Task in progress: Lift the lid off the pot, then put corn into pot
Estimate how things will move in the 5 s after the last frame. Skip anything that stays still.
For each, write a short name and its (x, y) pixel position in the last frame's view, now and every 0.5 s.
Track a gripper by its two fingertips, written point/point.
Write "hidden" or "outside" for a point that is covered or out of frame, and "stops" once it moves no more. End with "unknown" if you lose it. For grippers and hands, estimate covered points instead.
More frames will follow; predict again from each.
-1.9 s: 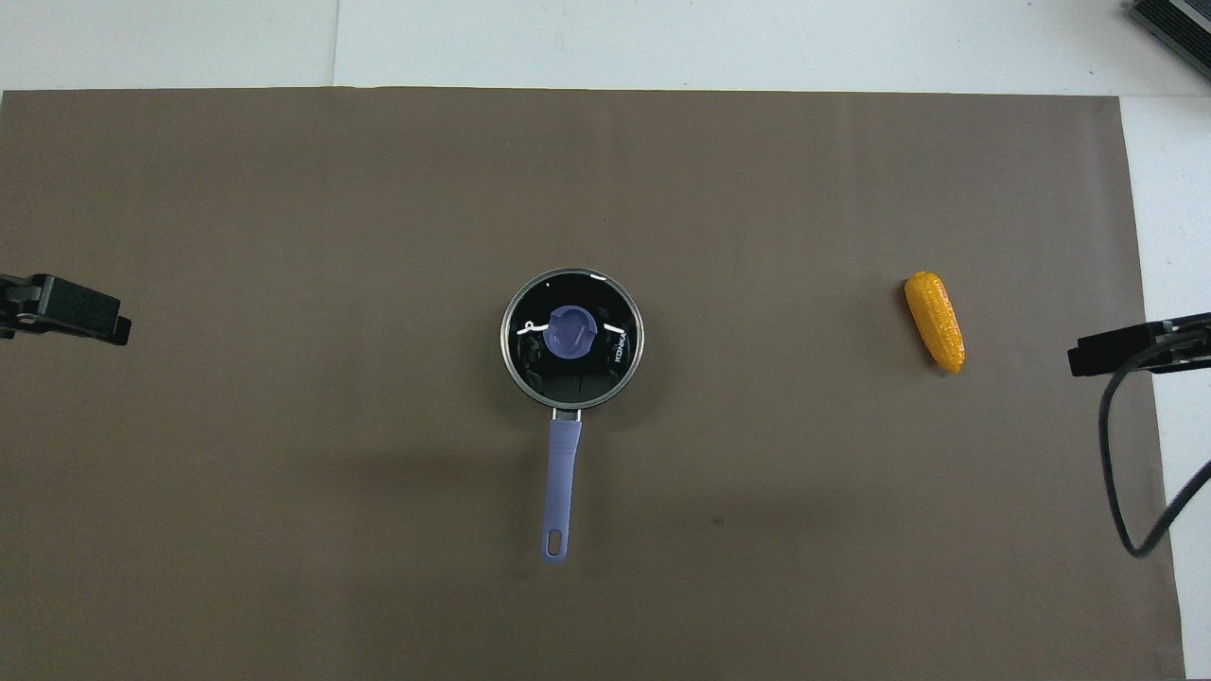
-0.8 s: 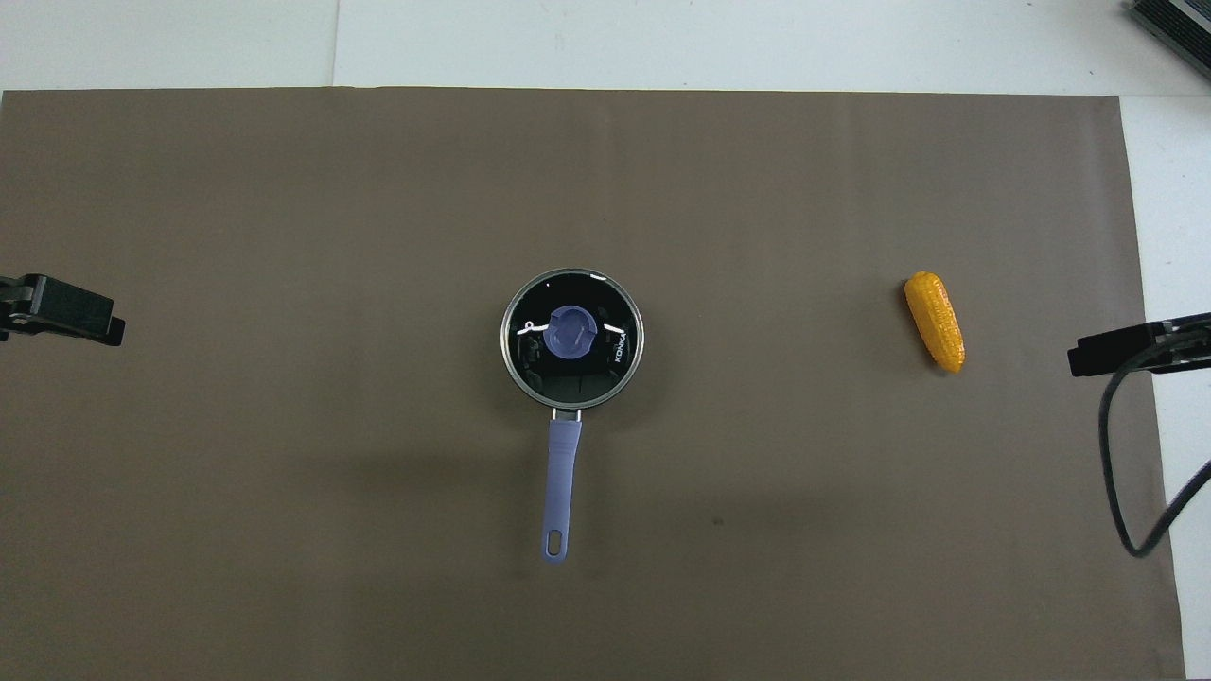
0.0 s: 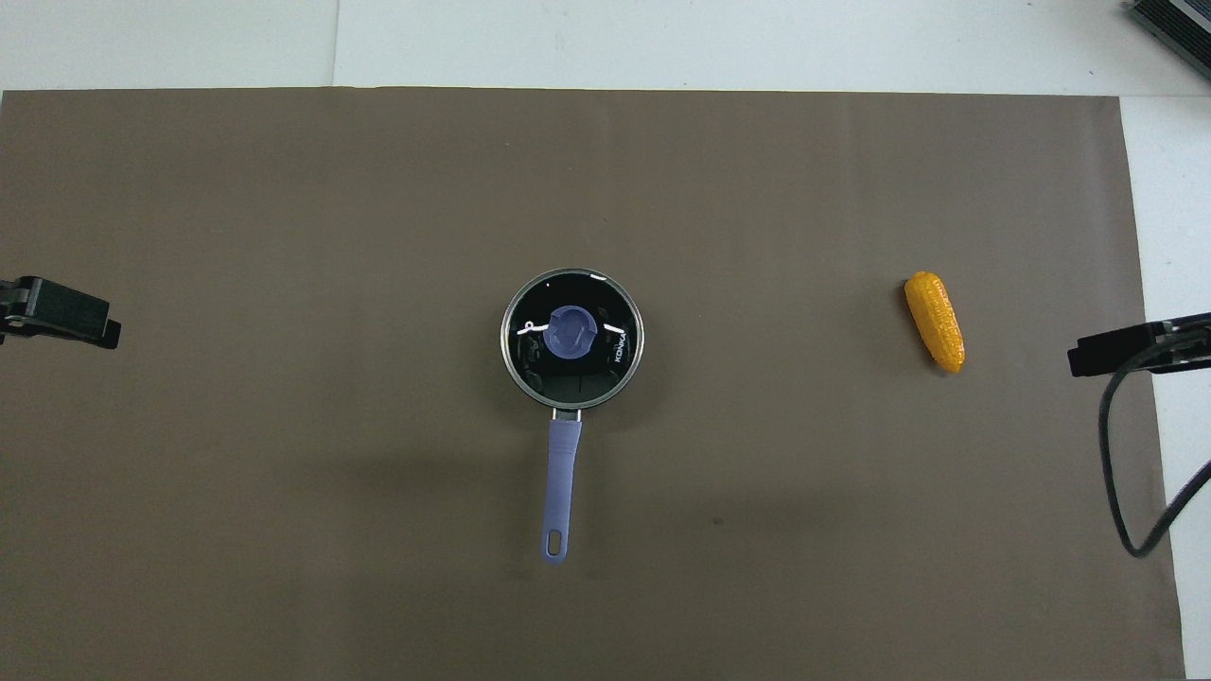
robot's left gripper: (105, 334)/outside (104, 336)/outside (102, 335)/outside (109, 336)/(0, 332) (193, 327)/(90, 317) (293, 329)/(198, 312) (408, 320)/(317, 311) (507, 320)/(427, 320) (551, 315)/(473, 320) (596, 321)/(518, 330) (596, 315)/(520, 323)

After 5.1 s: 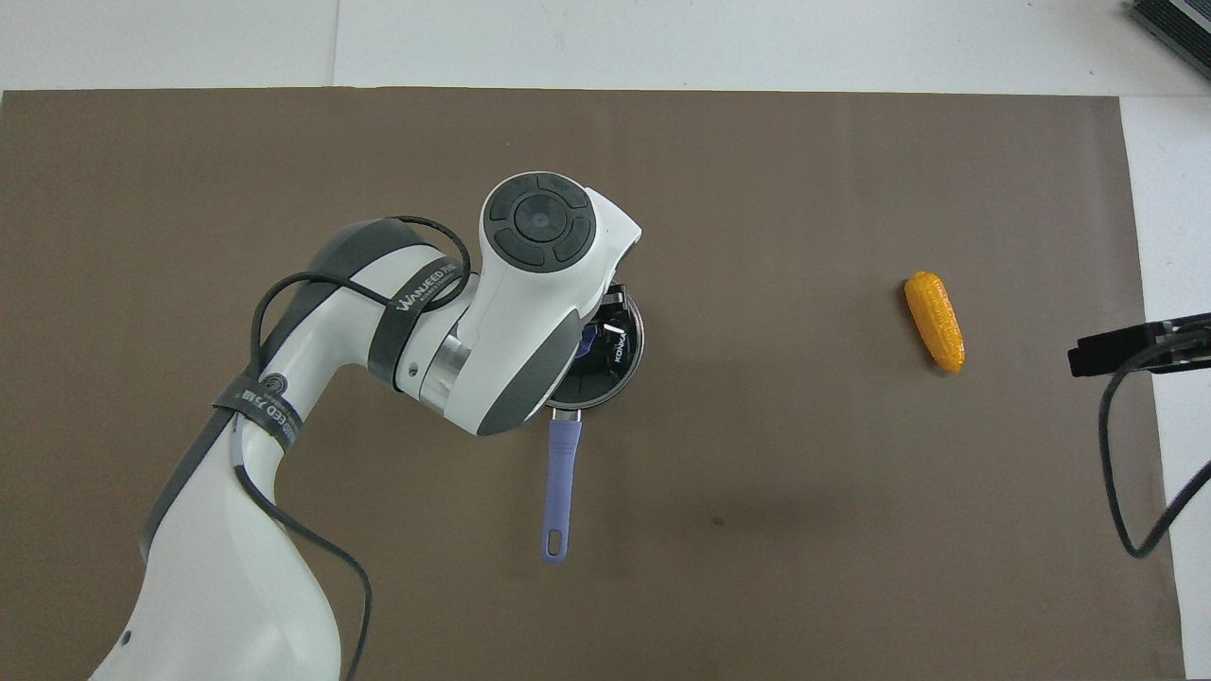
glass lid with blue knob: (571, 339) (571, 339) (572, 339) (575, 339) (574, 339) (560, 341) (526, 333) (425, 310) (335, 310) (295, 369) (258, 414)
robot's left gripper: (595, 318)/(520, 325) (597, 321)/(524, 328) (599, 322)/(525, 329) (586, 325)/(539, 329) (586, 325)/(539, 329) (573, 324)/(525, 329) (548, 317)/(498, 321) (432, 287)/(382, 298) (343, 286)/(293, 300) (298, 348)/(249, 362) (253, 401)/(204, 412)
robot's right gripper: (1188, 350)/(1079, 361) (1188, 350)/(1079, 361) (1188, 350)/(1079, 361) (1188, 350)/(1079, 361) (1188, 350)/(1079, 361) (1188, 350)/(1079, 361) (1188, 350)/(1079, 361) (1188, 350)/(1079, 361) (1184, 352)/(1075, 364) (1112, 289)/(1016, 303) (984, 260)/(912, 279)

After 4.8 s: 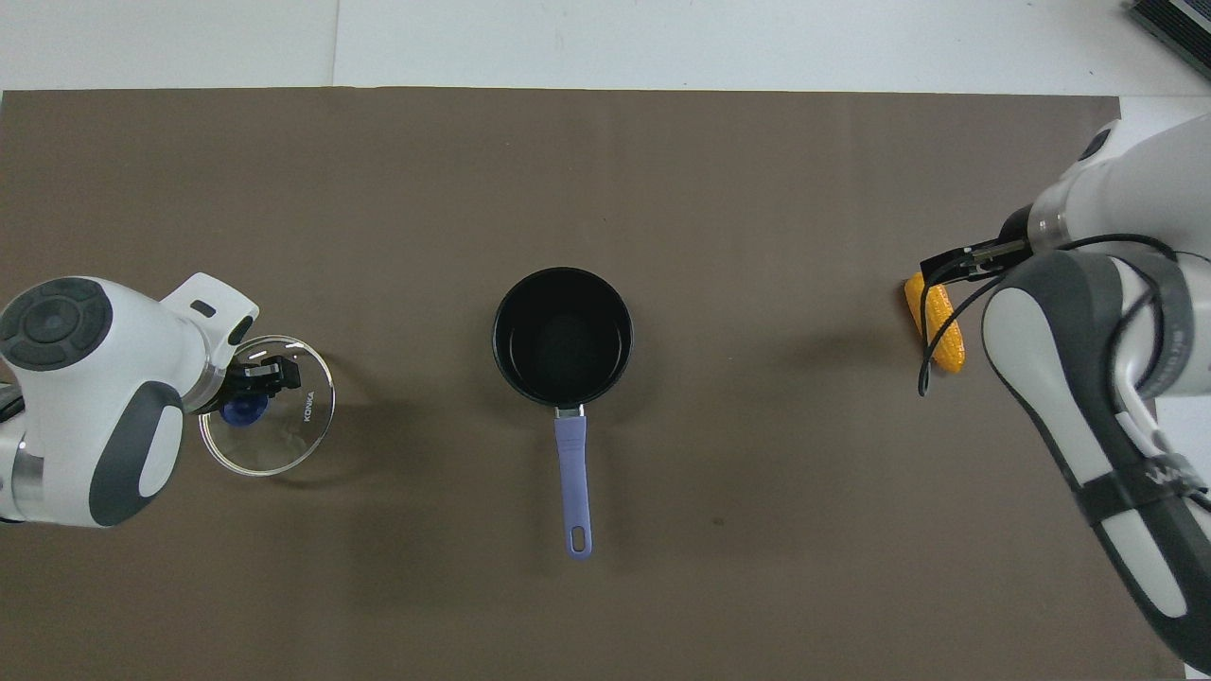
glass lid with blue knob: (267, 405) (240, 435) stops
yellow corn cob: (933, 322) (933, 322) (933, 322) (924, 319) (924, 305) (900, 289) (801, 294) (657, 317) (572, 331) (549, 337) (553, 343)
robot's left gripper: (272, 387)/(223, 398) (242, 419)/(194, 429) (251, 407)/(175, 422) (226, 347)/(145, 359) (198, 313)/(110, 320) (173, 316)/(79, 318) (134, 315)/(30, 314) stops
robot's right gripper: (1010, 260)/(932, 276) (981, 275)/(919, 301) (964, 303)/(907, 329) (939, 313)/(914, 324) (926, 301)/(903, 308) (918, 280)/(890, 285) (807, 292)/(776, 293) (653, 318)/(622, 315) (582, 326)/(552, 324) (563, 325)/(535, 322) (570, 343)/(544, 341)

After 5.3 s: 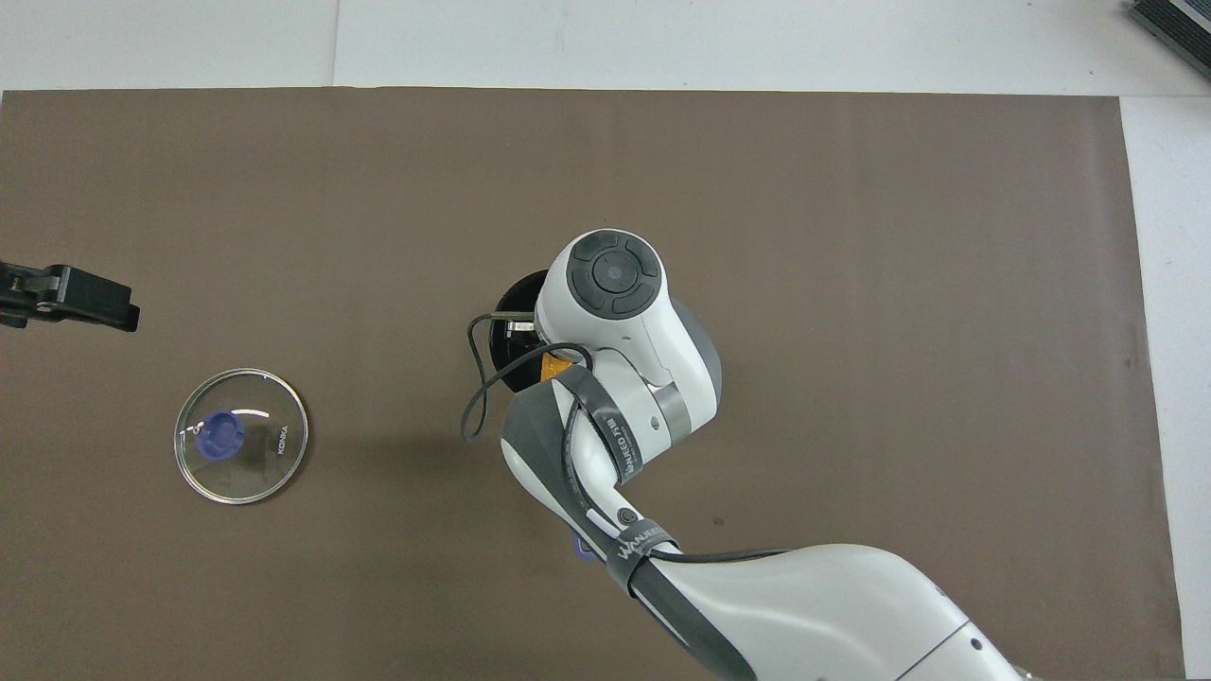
robot's right gripper: (572, 344)/(545, 342) (588, 340)/(533, 336) (630, 300)/(555, 291) (780, 242)/(699, 223) (954, 243)/(864, 217) (1077, 274)/(979, 251) (1184, 317)/(1076, 289) (1198, 348)/(1093, 323) (1198, 334)/(1091, 320) outside/(1120, 309) outside/(1123, 318)

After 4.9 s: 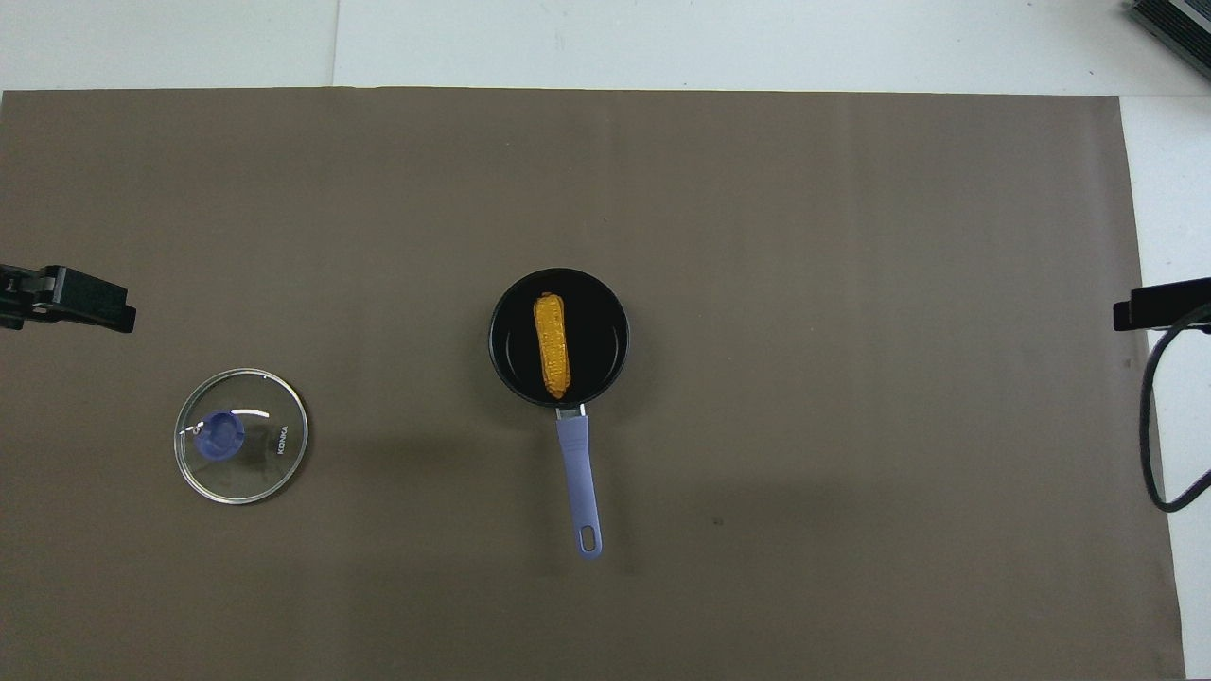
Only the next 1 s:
robot's right gripper: outside/(1124, 315) outside/(1116, 338) outside/(1115, 347)

